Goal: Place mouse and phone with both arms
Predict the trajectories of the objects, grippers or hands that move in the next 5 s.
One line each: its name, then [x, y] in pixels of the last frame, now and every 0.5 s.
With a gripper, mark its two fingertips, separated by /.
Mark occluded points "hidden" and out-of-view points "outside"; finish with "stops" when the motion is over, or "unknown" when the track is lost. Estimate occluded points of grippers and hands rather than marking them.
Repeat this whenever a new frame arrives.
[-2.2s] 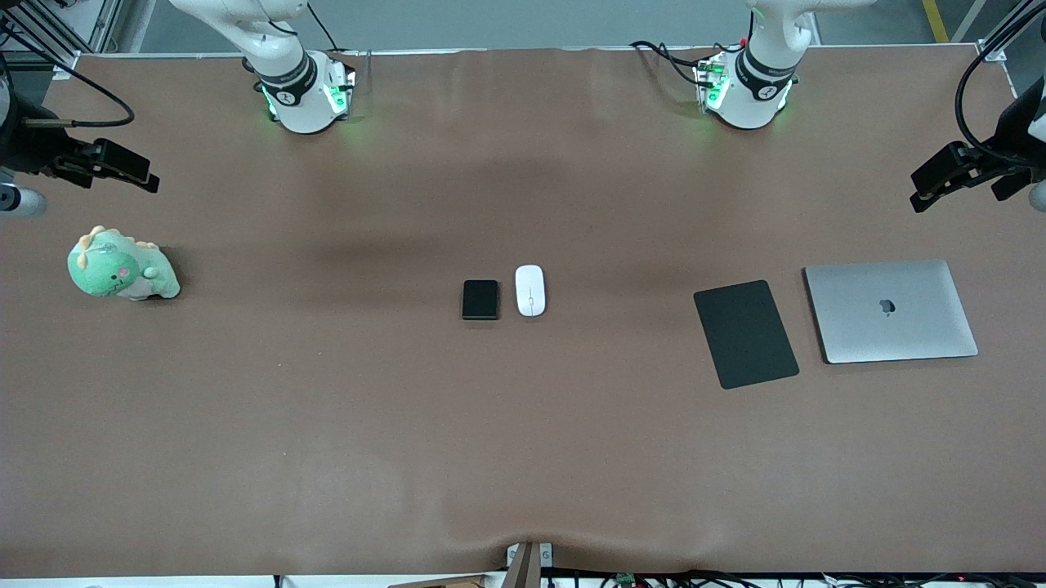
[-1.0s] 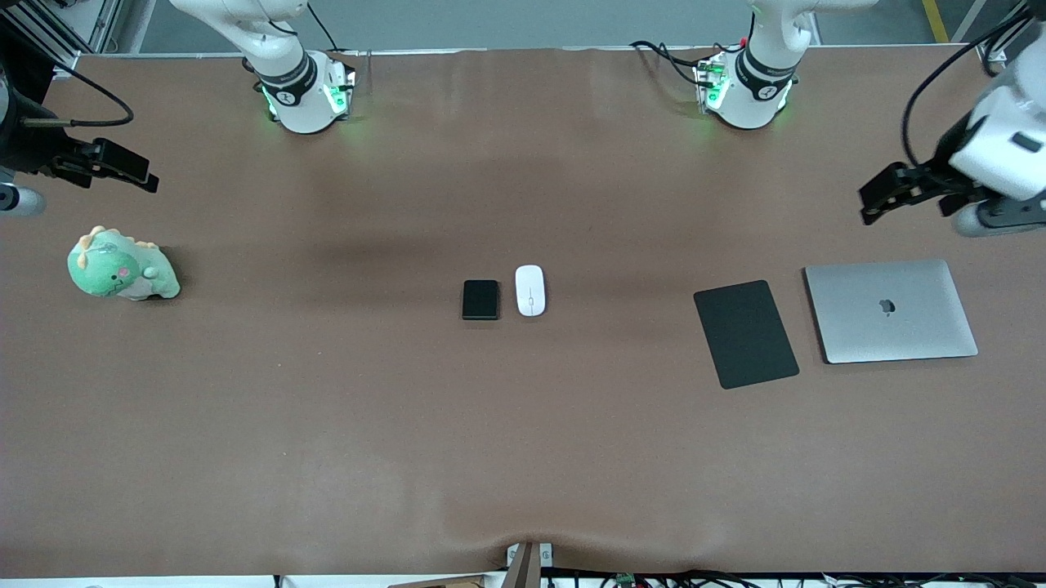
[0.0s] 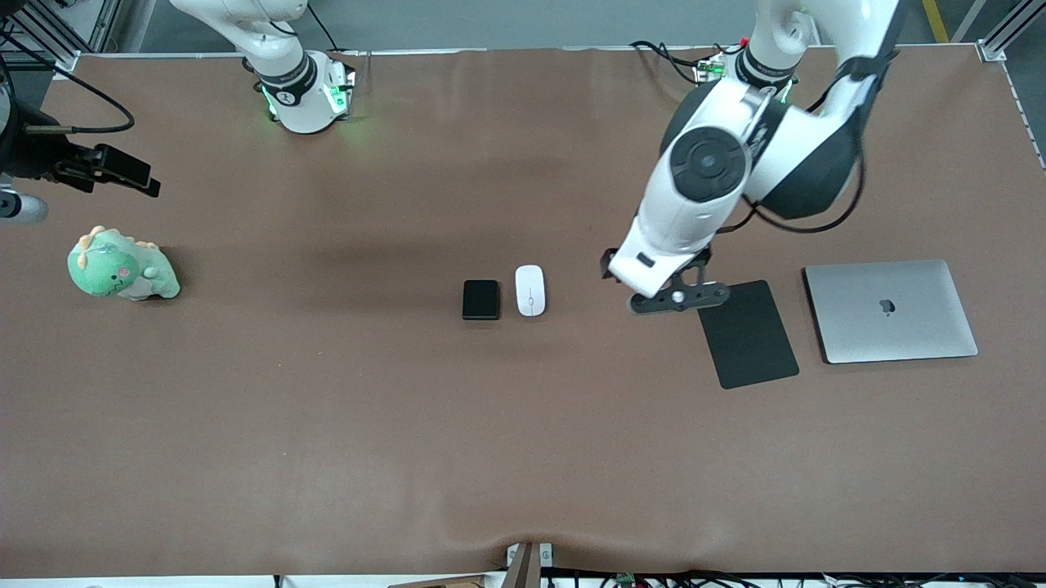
white computer mouse: [529, 291] [529, 291] [529, 291] hidden hidden hidden hidden hidden hidden [670, 339] [722, 346]
robot's left gripper: [619, 277]/[674, 269] [570, 299]/[618, 290] [539, 302]/[584, 295] [507, 295]/[549, 292] [508, 297]/[550, 293] [511, 295]/[550, 292] [517, 299]/[543, 297] [536, 319]/[564, 316] [604, 344]/[636, 343] [657, 353]/[690, 352] [721, 358]/[752, 354]
robot's right gripper: [97, 187]/[158, 191] [113, 202]/[171, 205] [156, 221]/[213, 221] [194, 236]/[250, 233] [211, 234]/[265, 229] [239, 227]/[293, 225] [240, 229]/[293, 228] [243, 232]/[297, 230] [258, 233]/[312, 232] [329, 248]/[382, 251] [392, 290]/[440, 291]

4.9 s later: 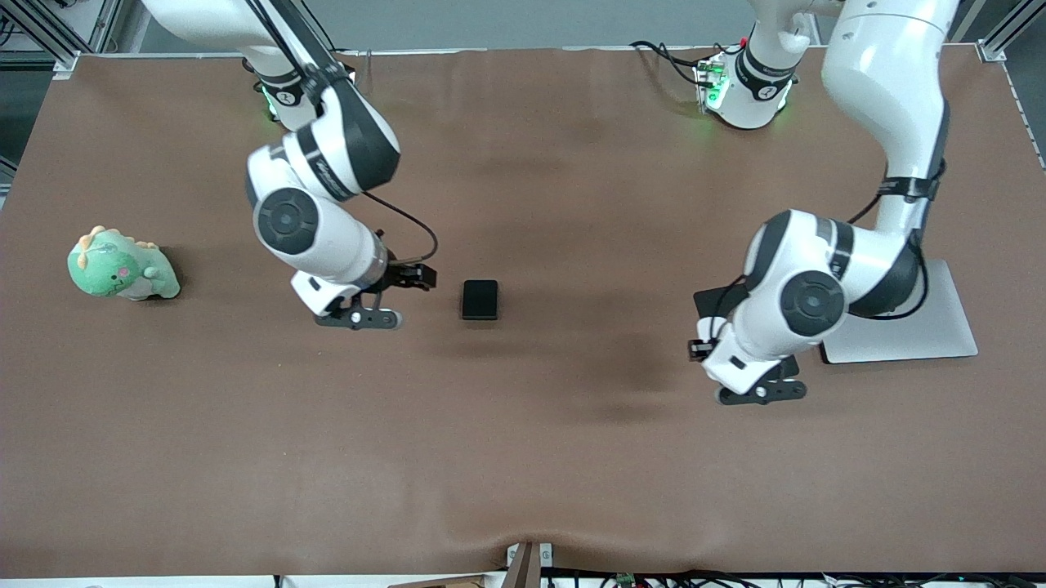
white computer mouse: [713, 345] [757, 350] [755, 342] [749, 334] stops
black folded phone: [481, 299] [481, 299] [481, 299] [481, 299] [481, 299] [479, 302] [476, 307] [473, 312] [443, 319] [393, 316] [336, 308]
robot's left gripper: [703, 357]/[735, 354] [753, 364]/[782, 358] [744, 351]/[771, 345] [740, 342]/[765, 336] [736, 341]/[764, 335] [739, 356]/[782, 347] [776, 367]/[826, 355] [824, 345]/[883, 331] [832, 291]/[897, 278] [849, 242]/[921, 235] [866, 200]/[936, 193]
robot's right gripper: [381, 284]/[429, 285] [428, 301]/[473, 302] [446, 313]/[487, 312] [454, 304]/[496, 305] [459, 299]/[500, 300] [464, 295]/[504, 297] [467, 297]/[500, 299] [458, 306]/[492, 310] [423, 307]/[457, 315] [379, 304]/[414, 313] [323, 297]/[357, 304]

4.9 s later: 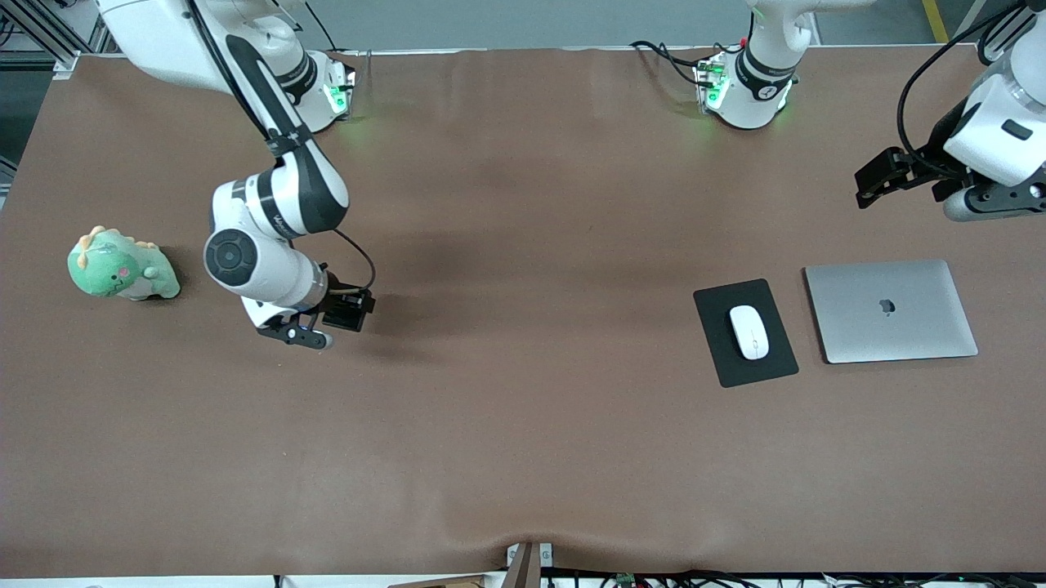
black folded phone: [345, 310] [306, 302] [257, 293] [239, 286] [240, 279] stops
robot's left gripper: [862, 203]/[932, 196] [865, 198]/[935, 191] [865, 199]/[934, 192] [865, 199]/[934, 192] [865, 199]/[934, 192] [867, 199]/[936, 192] [875, 201]/[944, 193] [885, 203]/[954, 193] [888, 203]/[956, 193] stops
robot's right gripper: [333, 299]/[367, 306] [294, 292]/[328, 297] [237, 289]/[270, 292] [224, 279]/[256, 281] [226, 274]/[257, 275] [224, 274]/[257, 275] [207, 286]/[247, 281] [165, 294]/[208, 286] [104, 294]/[153, 284] [55, 259]/[108, 247] [30, 213]/[90, 194]

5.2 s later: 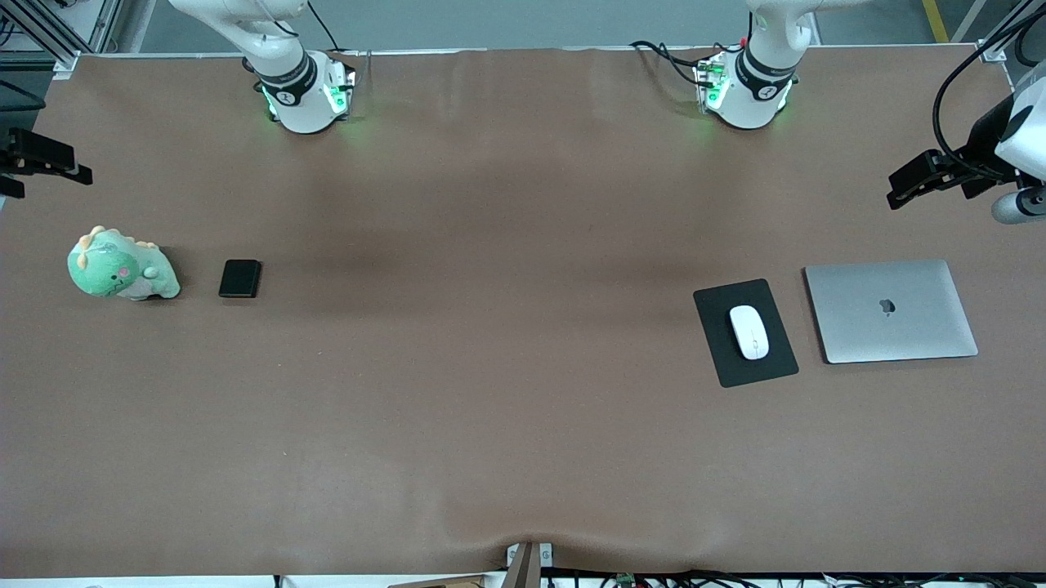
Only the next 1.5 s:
robot's right gripper: [29, 191]/[92, 178] [52, 183]/[116, 172] stops

